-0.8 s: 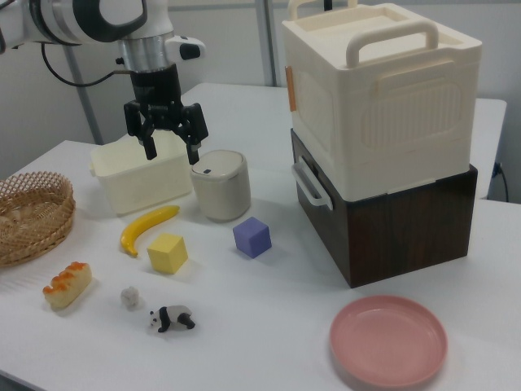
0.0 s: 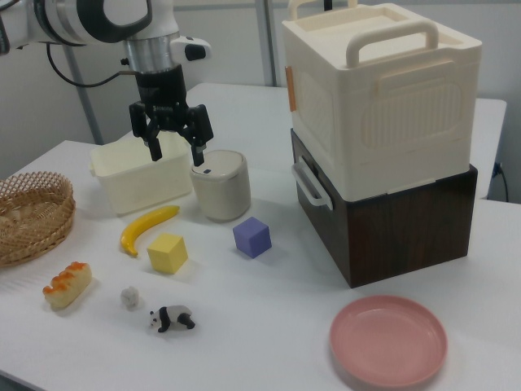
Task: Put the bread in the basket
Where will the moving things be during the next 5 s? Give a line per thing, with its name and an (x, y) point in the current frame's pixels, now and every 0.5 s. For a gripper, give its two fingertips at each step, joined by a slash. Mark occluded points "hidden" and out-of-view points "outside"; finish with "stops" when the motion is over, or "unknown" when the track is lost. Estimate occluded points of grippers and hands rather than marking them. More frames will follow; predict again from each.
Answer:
gripper: (197, 165)/(159, 160) (197, 165)/(159, 160) (197, 165)/(159, 161) (197, 167)/(158, 163) (194, 173)/(156, 168) (193, 174)/(155, 170) (176, 175)/(137, 172) (125, 171)/(87, 172) (85, 187)/(45, 188) (81, 227)/(45, 228) (78, 262)/(45, 262)

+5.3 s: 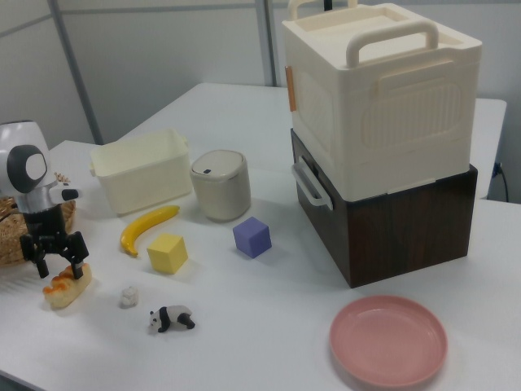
bread with orange topping: (68, 285) (65, 286) (65, 267) (67, 235) (69, 204) (57, 210) (45, 217) (34, 223) stops
gripper: (79, 277)/(48, 276) (77, 283)/(48, 283) (74, 285)/(58, 285) (77, 248)/(61, 248) (80, 201)/(64, 201) (51, 193)/(35, 193) (28, 204)/(12, 204) (32, 208)/(8, 206) (40, 191)/(14, 188) (90, 150)/(58, 149) (162, 150)/(127, 146)

